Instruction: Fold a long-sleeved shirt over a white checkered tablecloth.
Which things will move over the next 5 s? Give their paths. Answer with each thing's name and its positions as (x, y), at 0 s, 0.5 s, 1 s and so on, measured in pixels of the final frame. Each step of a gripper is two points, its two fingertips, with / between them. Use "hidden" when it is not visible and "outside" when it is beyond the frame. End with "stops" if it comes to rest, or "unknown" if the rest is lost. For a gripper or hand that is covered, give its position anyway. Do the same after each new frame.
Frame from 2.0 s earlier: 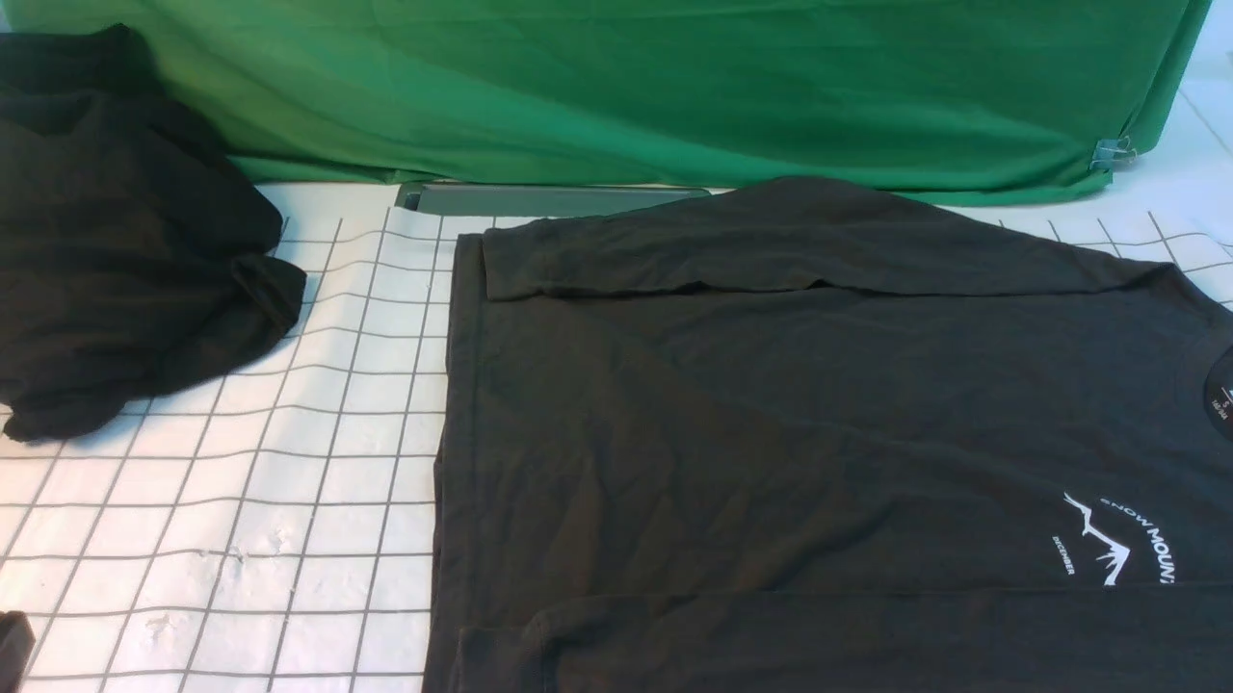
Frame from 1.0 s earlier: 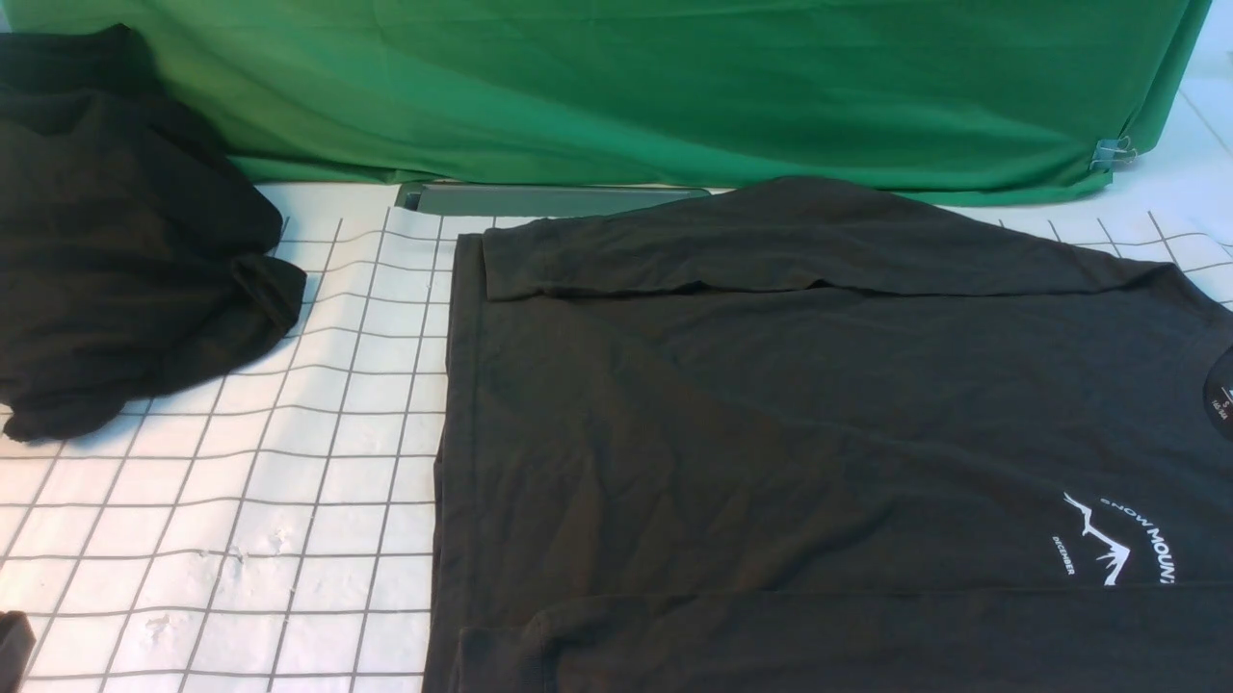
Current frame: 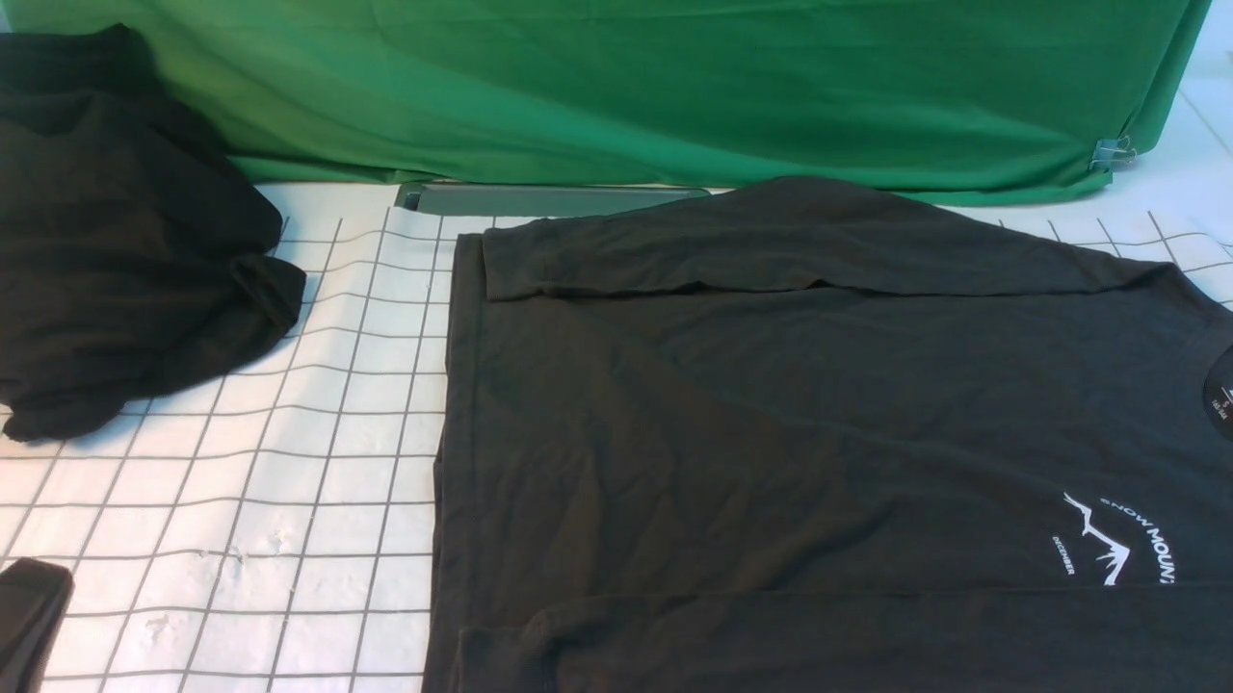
robot's left gripper: (32, 579)/(32, 579) outside (72, 456)/(73, 456) (392, 665)/(405, 665) (439, 618)/(499, 632) (467, 636)/(509, 646) (500, 587)/(502, 587) (512, 278)/(514, 278) (485, 285)/(520, 280) (472, 280)/(519, 252) (494, 272)/(525, 254)

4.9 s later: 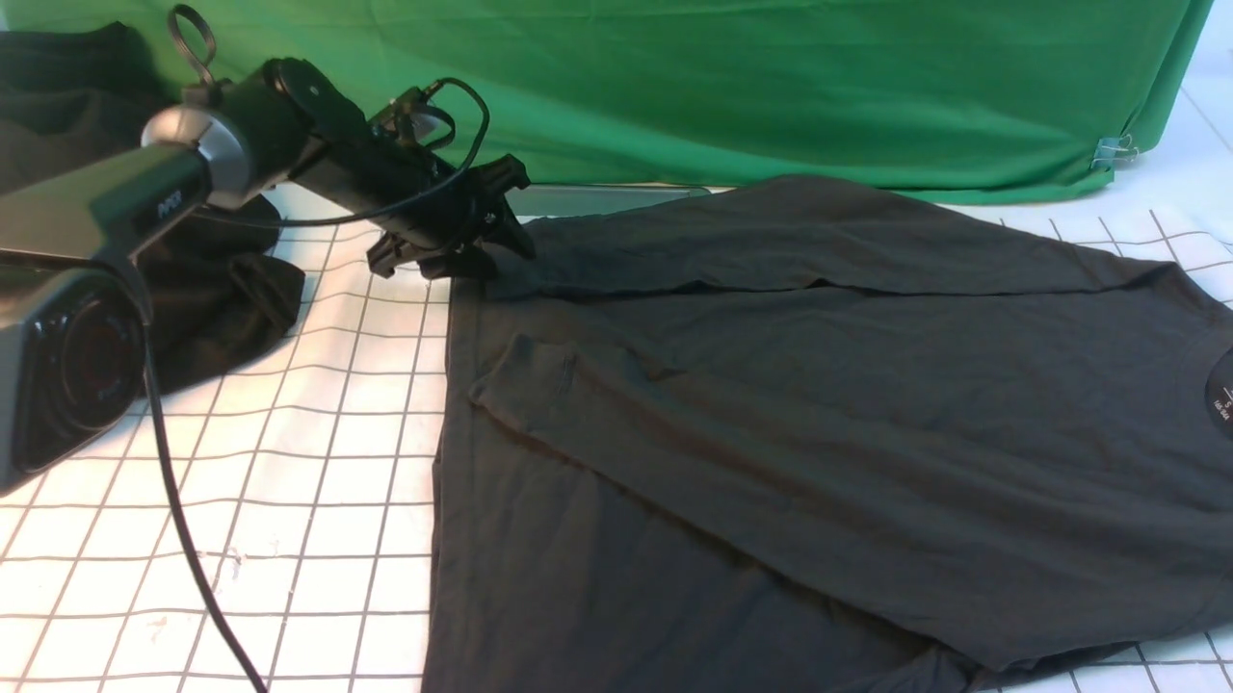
dark long-sleeved shirt: (832, 454) (832, 454) (832, 454) (831, 451) (826, 464) (825, 472) (825, 474) (825, 474) (823, 475) (822, 476) (804, 487)
robot's left gripper: (498, 267)/(529, 248) (480, 268)/(512, 253) (492, 272)/(521, 255) (522, 253)/(524, 252) (509, 95)/(511, 93) (466, 496)/(472, 493) (335, 400)/(424, 390) outside outside outside (311, 677)/(314, 676)

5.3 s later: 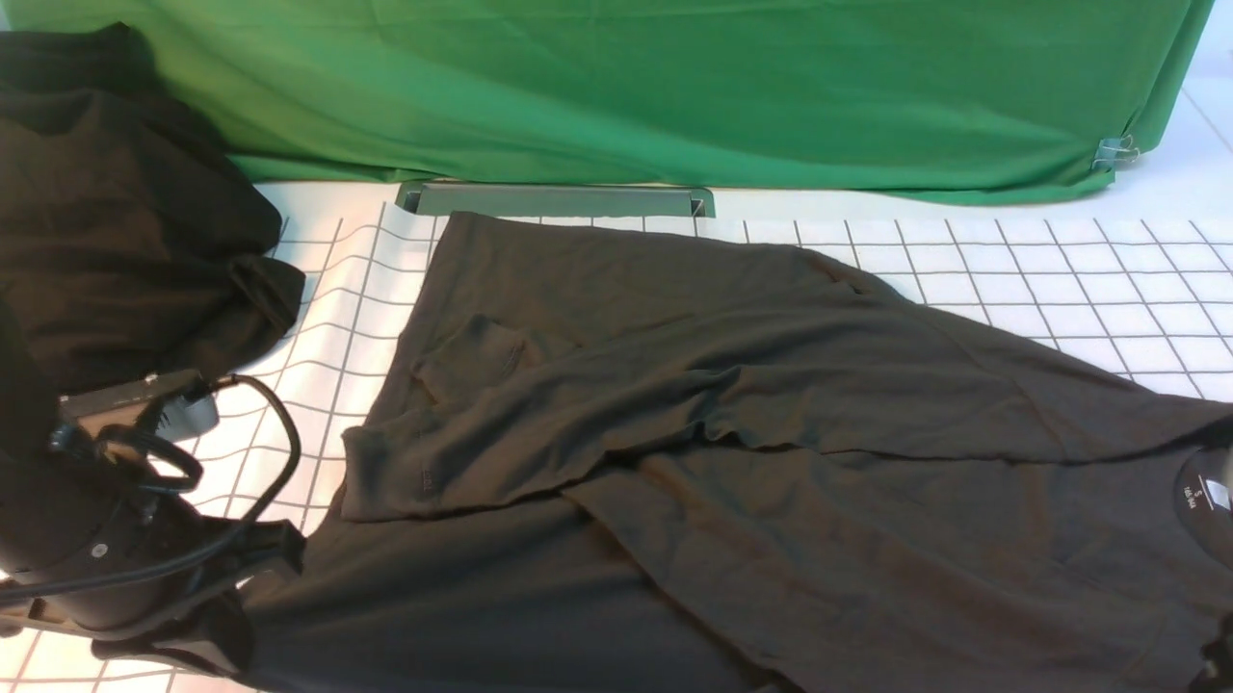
dark long-sleeved shirt: (778, 500) (778, 500) (778, 500) (778, 500) (778, 500) (769, 527) (764, 492) (768, 460) (773, 433) (762, 408) (751, 393)
robot's left gripper: (232, 652)/(236, 652) (225, 652)/(229, 651) (225, 652)/(228, 652) (225, 652)/(228, 652) (224, 654)/(228, 653) (176, 659)/(179, 659) (246, 449)/(249, 448) (364, 255)/(367, 254) (415, 242)/(417, 241) (431, 227)/(434, 226) (413, 213)/(418, 210)
robot's right gripper: (1222, 691)/outside outside outside/(1132, 687) outside/(1066, 685) outside outside (1120, 579)/(1124, 574) (1067, 440)/(1071, 437) (1005, 373)/(1016, 367) (973, 337)/(976, 335) (982, 322)/(993, 317)

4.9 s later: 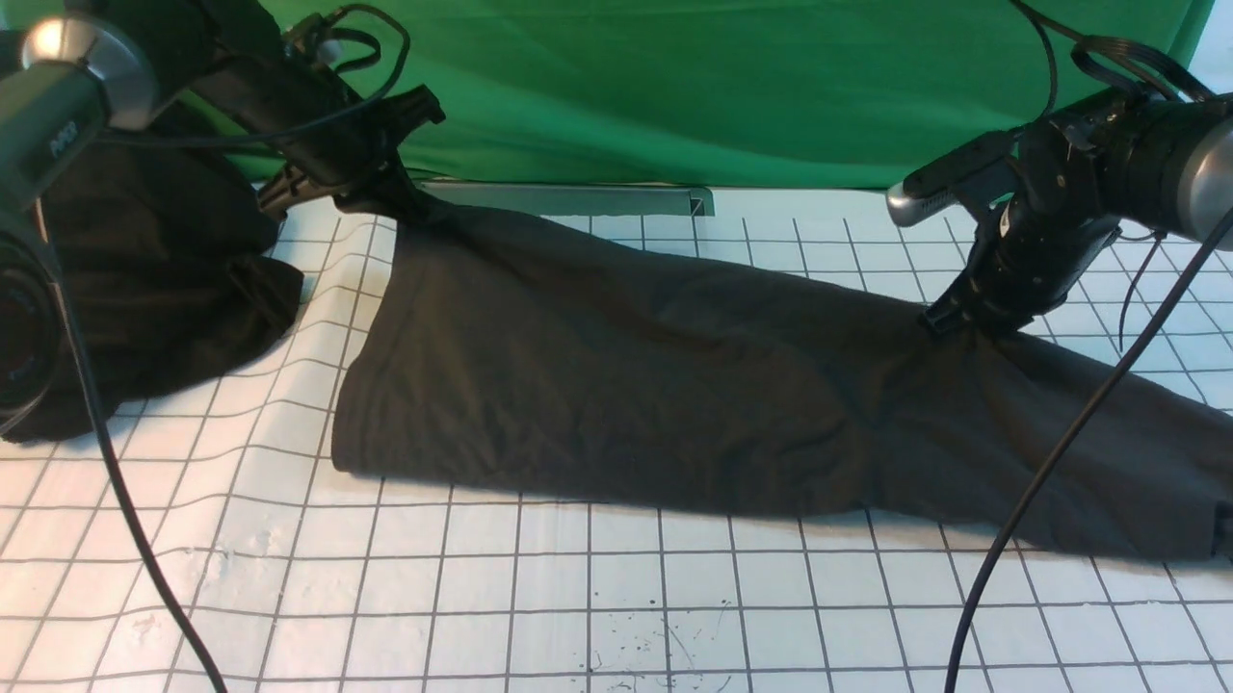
dark long-sleeved shirt: (751, 391) (760, 401) (767, 406) (767, 406) (781, 407) (866, 408) (912, 411) (882, 415) (852, 420) stops
robot's left gripper: (413, 208)/(415, 207) (381, 214)/(423, 190) (334, 33)/(407, 1) (353, 33)/(417, 5) (355, 33)/(419, 5) outside outside outside outside outside outside
robot's right gripper: (984, 323)/(986, 323) (1017, 314)/(1080, 287) outside outside outside outside (1140, 109)/(1143, 110) (664, 293)/(692, 294) (689, 239)/(718, 235) outside outside

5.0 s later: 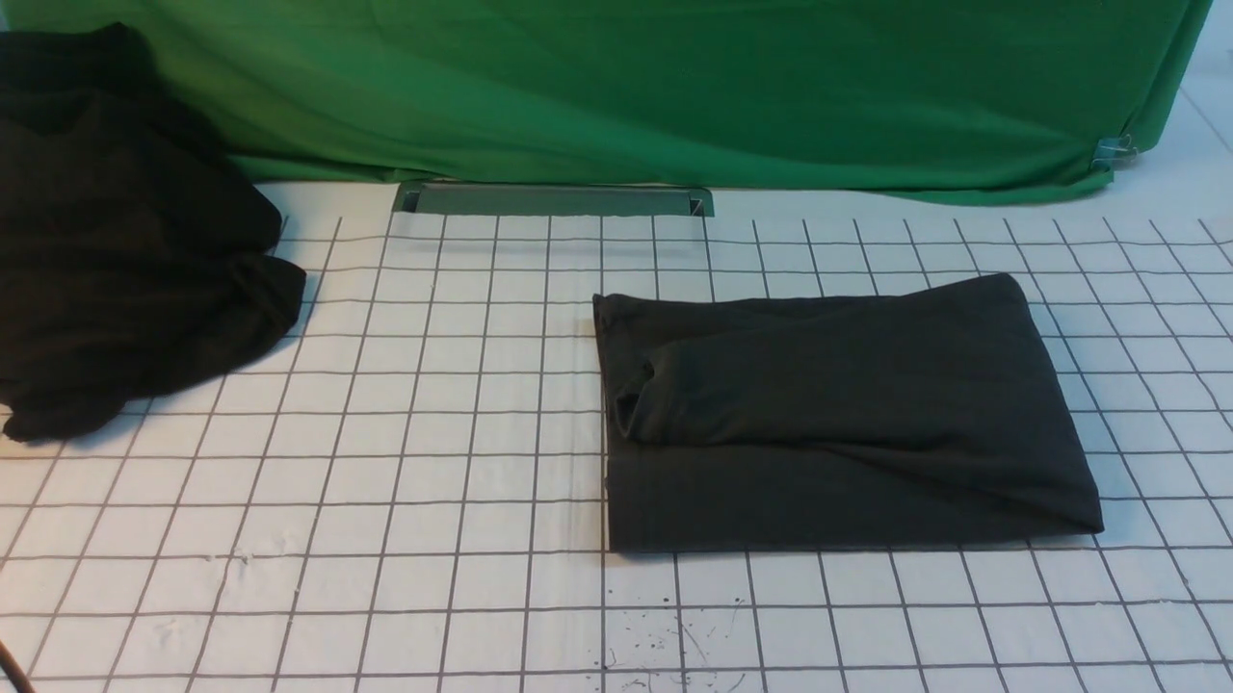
robot's left gripper: outside outside outside outside outside outside outside (369, 92)/(370, 92) (230, 269)/(231, 269) outside (26, 562)/(27, 563)
robot's right gripper: outside outside outside (1196, 610)/(1196, 610) outside outside outside outside outside outside outside

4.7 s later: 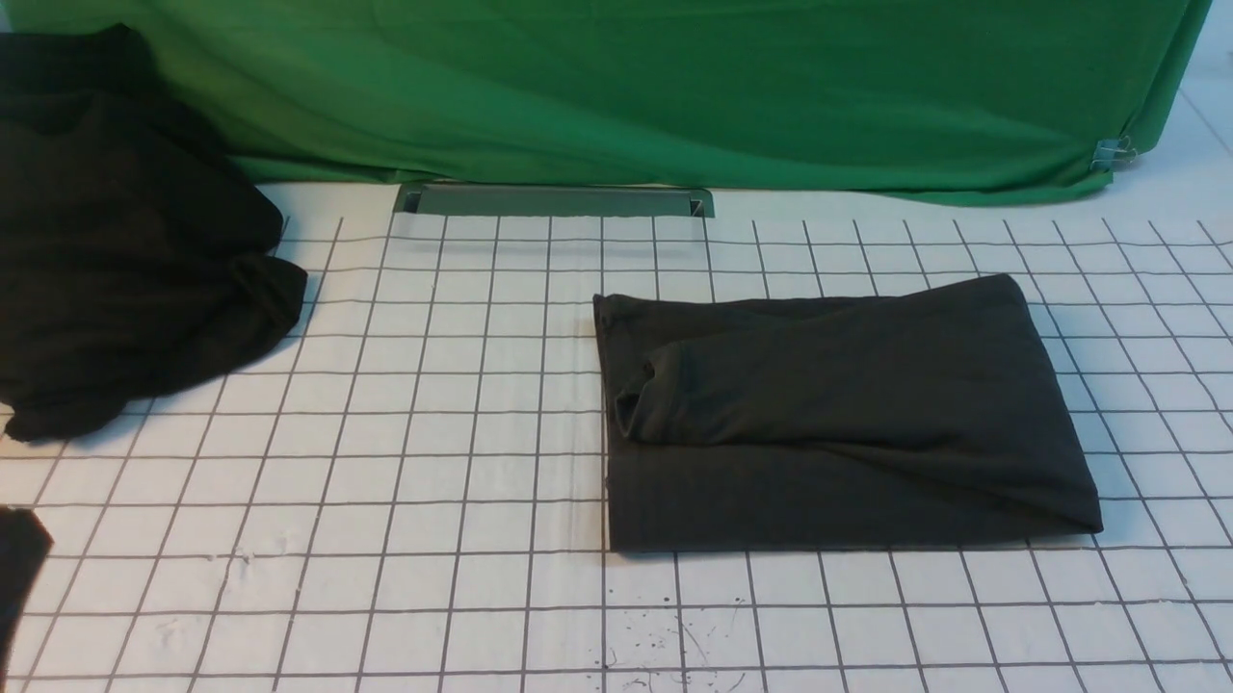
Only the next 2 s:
robot's left gripper: outside (16, 593)/(16, 593) outside stops

